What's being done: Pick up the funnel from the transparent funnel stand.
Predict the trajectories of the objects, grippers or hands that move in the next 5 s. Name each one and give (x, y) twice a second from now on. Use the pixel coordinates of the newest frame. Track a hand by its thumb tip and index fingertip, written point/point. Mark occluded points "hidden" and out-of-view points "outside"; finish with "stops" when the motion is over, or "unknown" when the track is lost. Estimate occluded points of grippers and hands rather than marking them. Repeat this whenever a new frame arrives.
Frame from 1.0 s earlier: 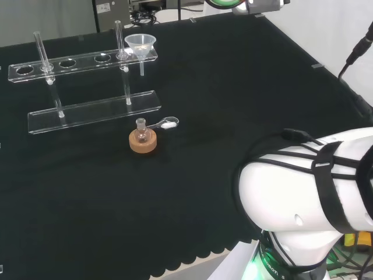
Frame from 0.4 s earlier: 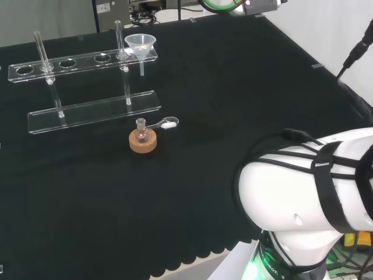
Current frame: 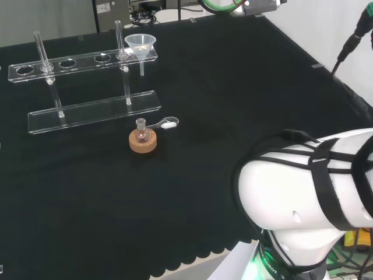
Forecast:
white robot hand: outside outside outside outside (149, 21)/(142, 7) (142, 30)/(135, 14) (136, 38)/(132, 17) (134, 44)/(131, 21) (132, 48)/(130, 24) (133, 53)/(131, 29) (133, 54)/(131, 30)

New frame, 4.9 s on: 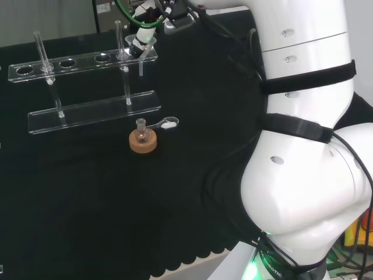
robot's hand: (134, 42) (132, 38) (133, 41) (133, 43) (133, 43) (133, 40) (134, 44) (134, 45) (136, 47) (137, 49) (146, 52)

